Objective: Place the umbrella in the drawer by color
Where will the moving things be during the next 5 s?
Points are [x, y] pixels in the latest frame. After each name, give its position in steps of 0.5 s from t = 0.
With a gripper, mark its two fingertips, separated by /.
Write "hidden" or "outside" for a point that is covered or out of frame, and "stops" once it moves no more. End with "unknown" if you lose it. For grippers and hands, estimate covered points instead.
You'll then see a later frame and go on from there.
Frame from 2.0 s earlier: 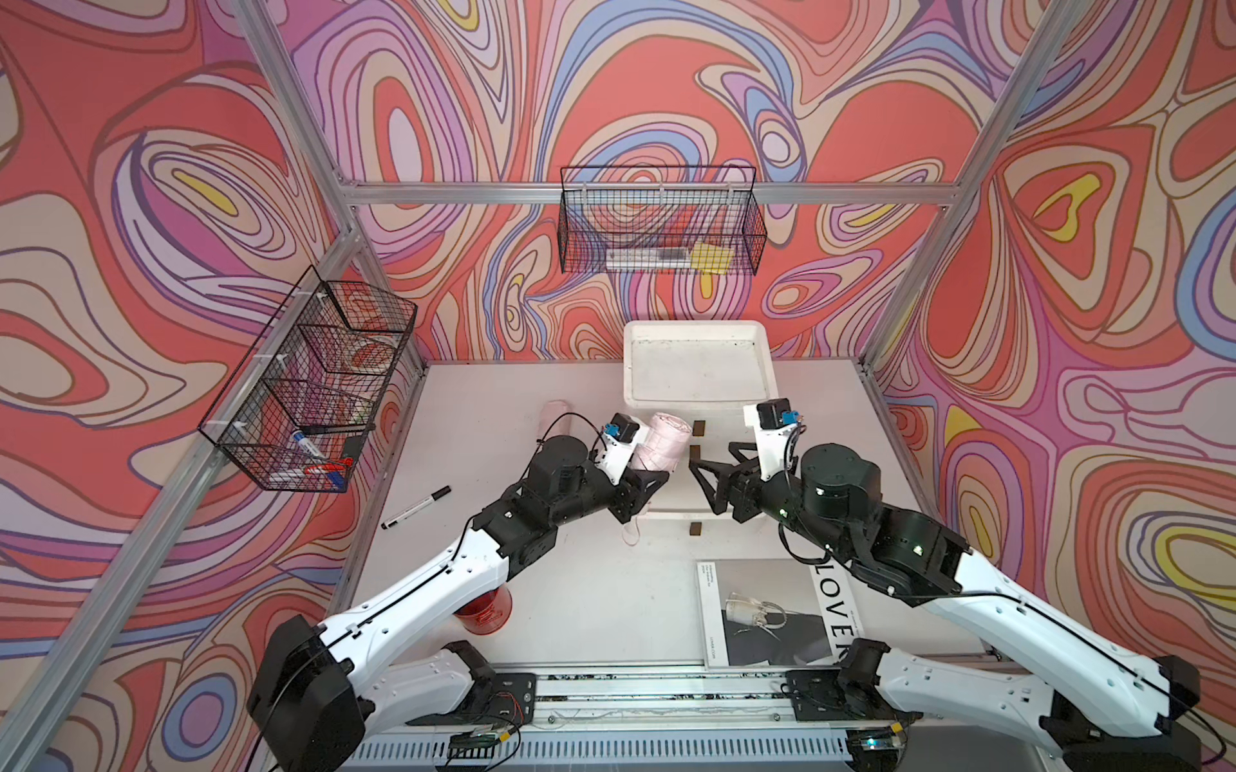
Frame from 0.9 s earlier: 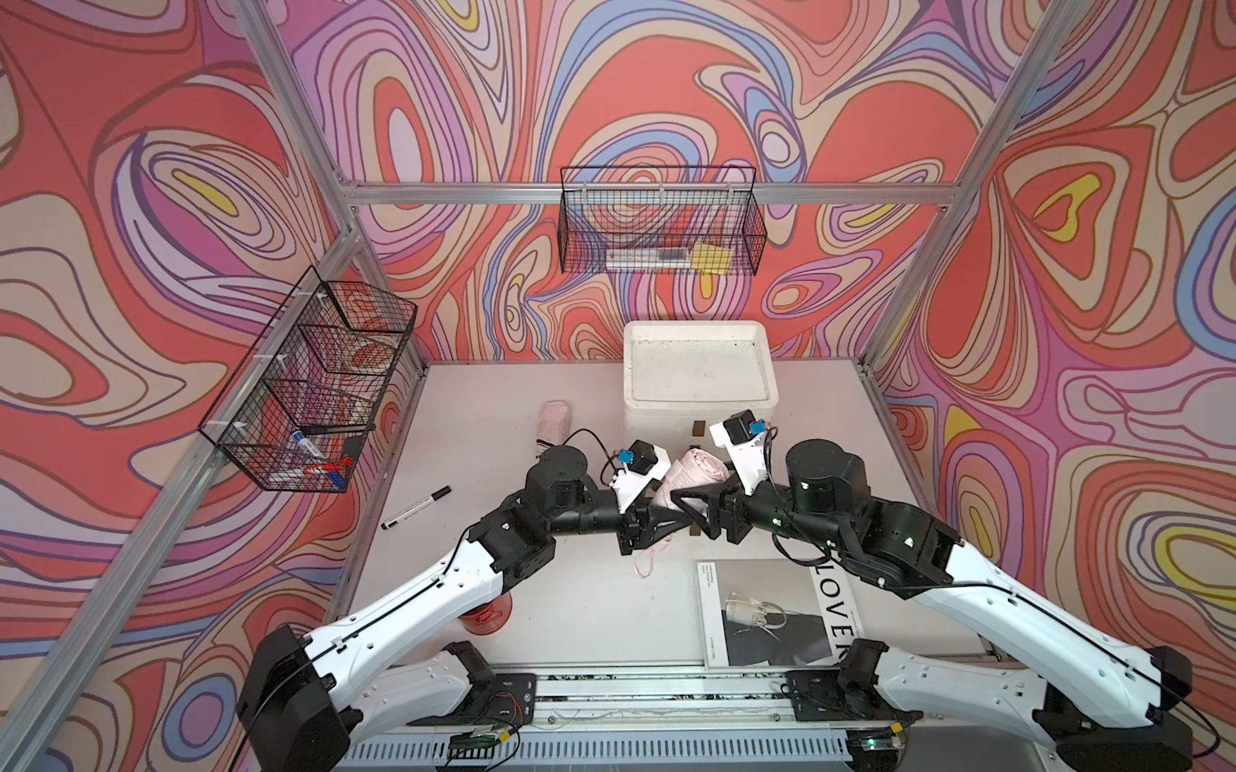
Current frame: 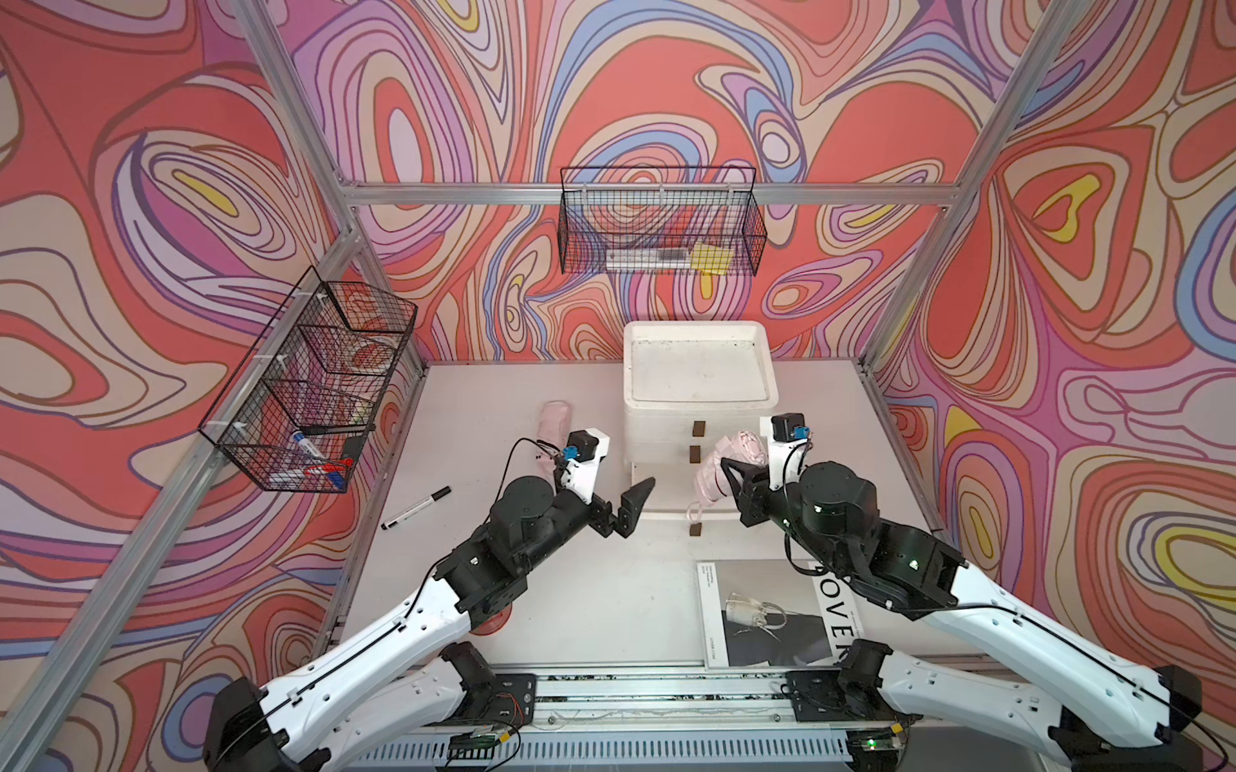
pink folded umbrella with black marks: [726, 469] [697, 463] [688, 473] [688, 473] [688, 473] [688, 473] [688, 473] [688, 473] [688, 473] [688, 473] hidden
pink folded umbrella: [554, 427] [554, 427] [554, 427] [554, 427] [554, 427] hidden hidden hidden hidden [620, 444] [662, 469]
robot's left gripper: [606, 450]/[652, 480] [529, 465]/[585, 471] [530, 466]/[586, 472] [529, 471]/[584, 473] [528, 451]/[578, 443] [529, 448]/[572, 441] [538, 450]/[569, 447] [551, 445]/[564, 444] [560, 459]/[577, 458] [615, 469]/[632, 479] [646, 493]/[660, 509]
robot's right gripper: [723, 460]/[739, 456] [687, 466]/[703, 461] [656, 478]/[679, 474] [672, 480]/[709, 472] [701, 482]/[740, 468] [709, 486]/[748, 471] [710, 485]/[749, 470] [710, 485]/[750, 470] [706, 486]/[745, 472] [666, 470]/[708, 450] [652, 478]/[690, 461]

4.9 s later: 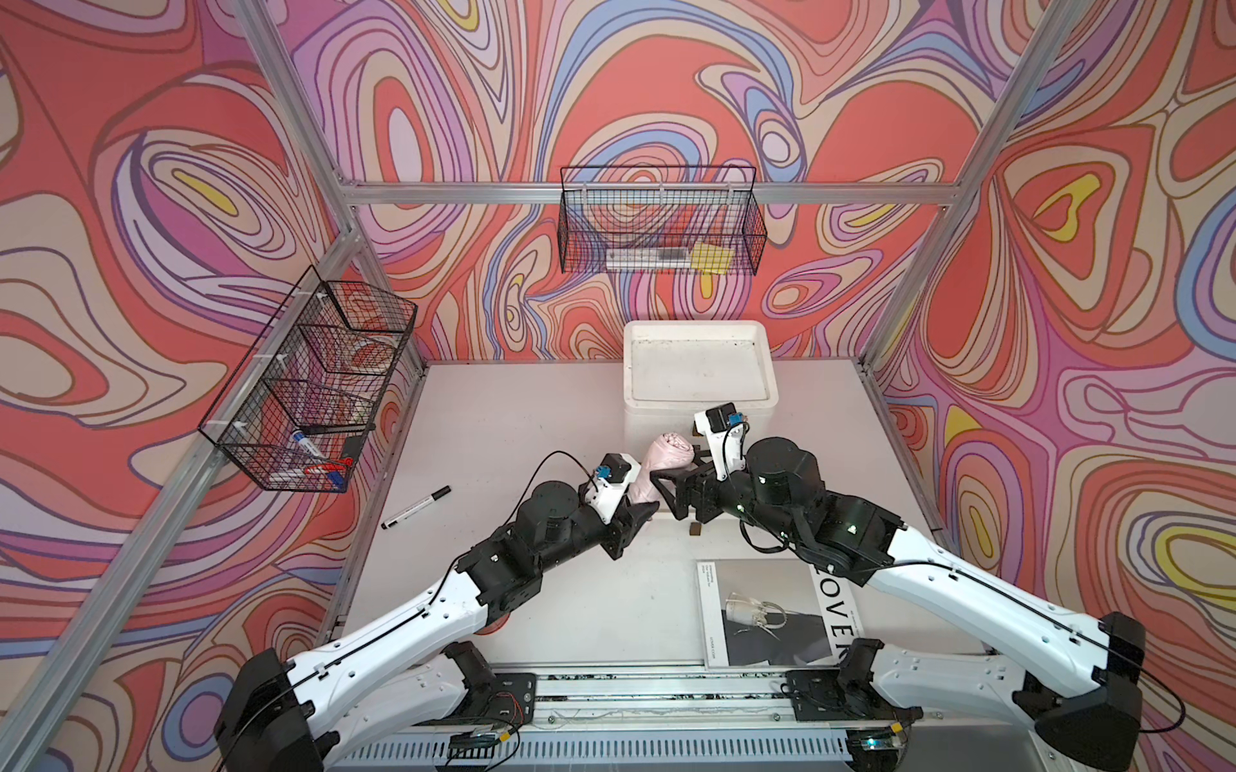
pink folded umbrella: [661, 467] [668, 479] [700, 485] [719, 472] [693, 476] [681, 489] [681, 493] [682, 495] [682, 496] [685, 488] [684, 473]
robot's left gripper: [642, 490]/[657, 505] [651, 499]/[664, 516] [638, 486]/[667, 517] [577, 463]/[628, 487] [563, 463]/[617, 479] [562, 470]/[615, 484] [599, 464]/[646, 472] [580, 405]/[628, 396] [613, 359]/[640, 355] [624, 358]/[636, 357] [624, 360]/[635, 359]
robot's right gripper: [652, 475]/[690, 457] [658, 483]/[684, 471] [685, 480]/[699, 475] [724, 466]/[740, 466] [663, 467]/[697, 465] [673, 470]/[711, 465] [682, 473]/[721, 467] [706, 503]/[744, 497] [698, 520]/[731, 515] [681, 521]/[709, 520] [666, 484]/[691, 481]

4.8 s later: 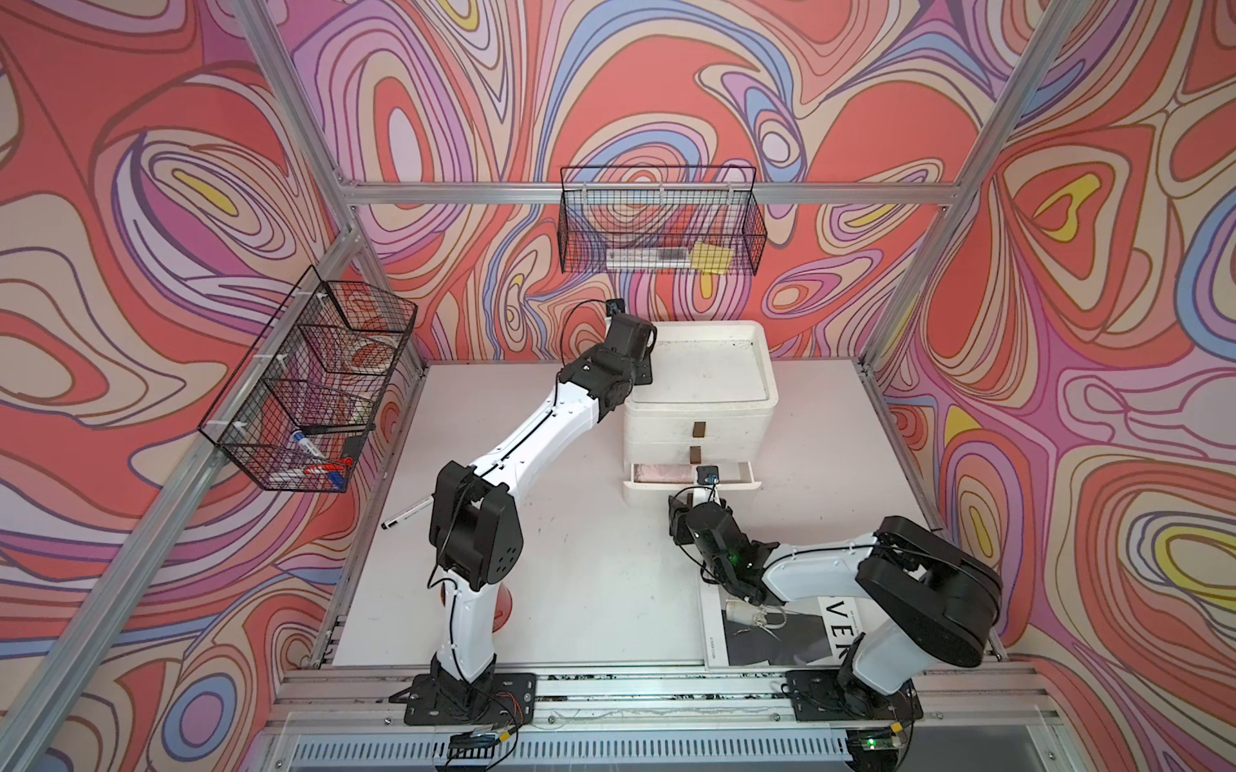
white drawer with brown handle: [691, 473] [687, 471] [682, 470] [672, 483] stops
white drawer cabinet: [697, 401] [693, 406] [688, 411] [676, 425] stops
robot's left gripper: [624, 359]/[635, 358] [623, 361]/[634, 360] [613, 369]/[624, 369] [597, 386]/[607, 386] [586, 406]/[603, 406] [546, 430]/[581, 428] [466, 470]/[527, 464] [462, 473]/[524, 469] [474, 472]/[534, 468] [524, 477]/[575, 473] [524, 474]/[574, 480]
robot's right gripper: [670, 498]/[697, 496] [635, 483]/[660, 475] [639, 484]/[666, 473] [771, 458]/[814, 462] [788, 466]/[842, 476] [777, 467]/[828, 475] [781, 450]/[830, 460] [818, 432]/[860, 451] [804, 441]/[847, 455] [779, 442]/[822, 443] [777, 443]/[820, 443]

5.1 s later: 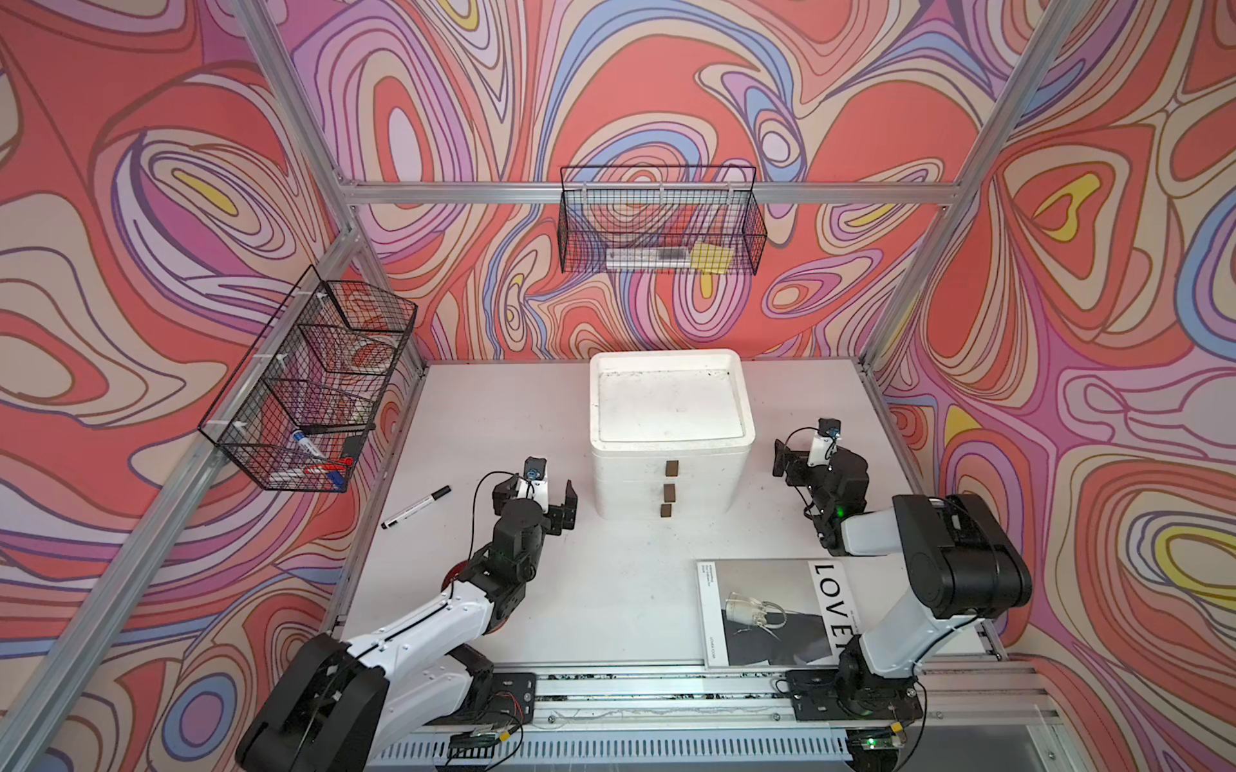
robot's left gripper: [518, 475]/[568, 482] [490, 456]/[538, 455] [477, 445]/[530, 443] [481, 458]/[529, 455] [459, 453]/[508, 441] [467, 475]/[516, 470] stops

